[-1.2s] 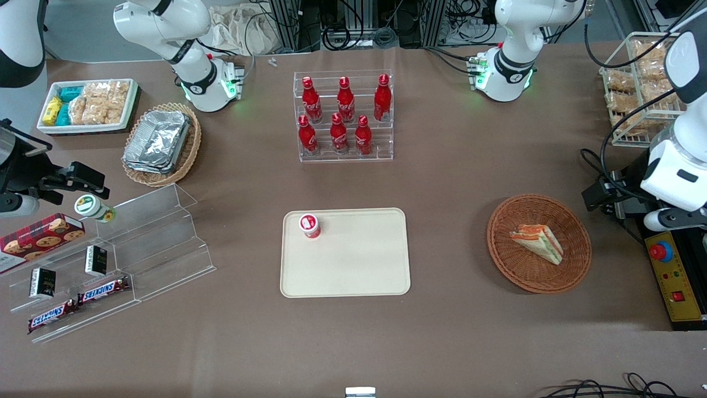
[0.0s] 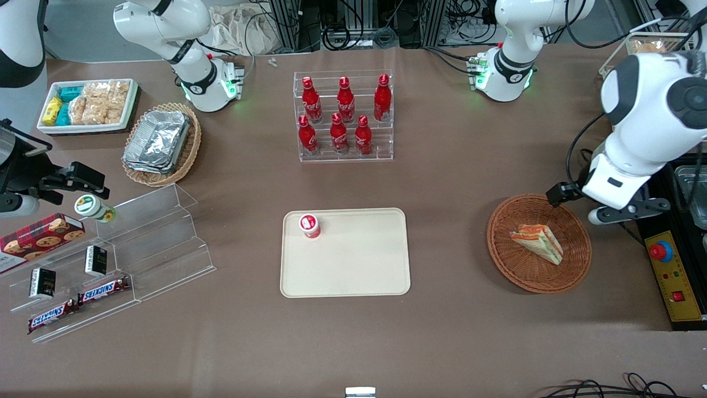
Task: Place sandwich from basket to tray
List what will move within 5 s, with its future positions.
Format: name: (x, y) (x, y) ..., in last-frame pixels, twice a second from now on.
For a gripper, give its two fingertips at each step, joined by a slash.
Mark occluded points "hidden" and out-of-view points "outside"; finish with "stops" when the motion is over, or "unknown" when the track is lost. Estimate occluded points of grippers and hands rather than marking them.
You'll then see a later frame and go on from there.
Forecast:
wrapped triangular sandwich: (538, 241) (538, 241) (538, 241) (538, 241) (544, 235) (556, 223) (532, 211) (469, 200) (420, 209) (400, 224) (387, 235)
gripper: (554, 206)/(592, 199) (548, 216)/(581, 205) (535, 238)/(558, 219) (532, 246)/(551, 225) (535, 247)/(548, 231) (550, 231)/(553, 227) (555, 208)/(560, 204) (473, 194)/(479, 191) (406, 198)/(411, 197) (390, 217)/(395, 216) (383, 225)/(387, 226)

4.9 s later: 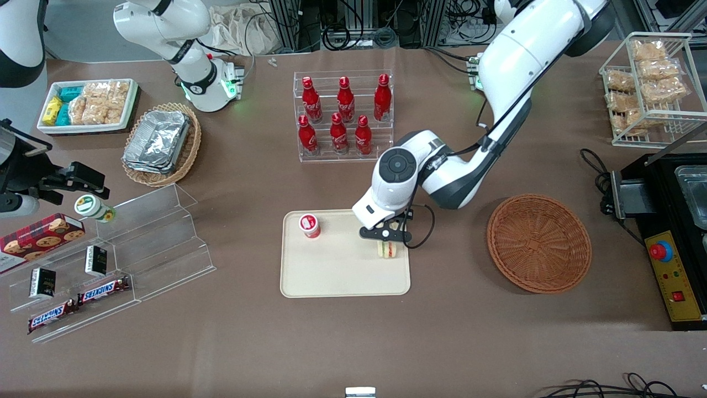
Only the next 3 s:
gripper: (382, 223)/(387, 224) (385, 227)/(389, 228) (386, 230)/(410, 233) (422, 210)/(459, 207) (484, 192)/(526, 188) (573, 174)/(618, 175) (600, 171)/(645, 168)

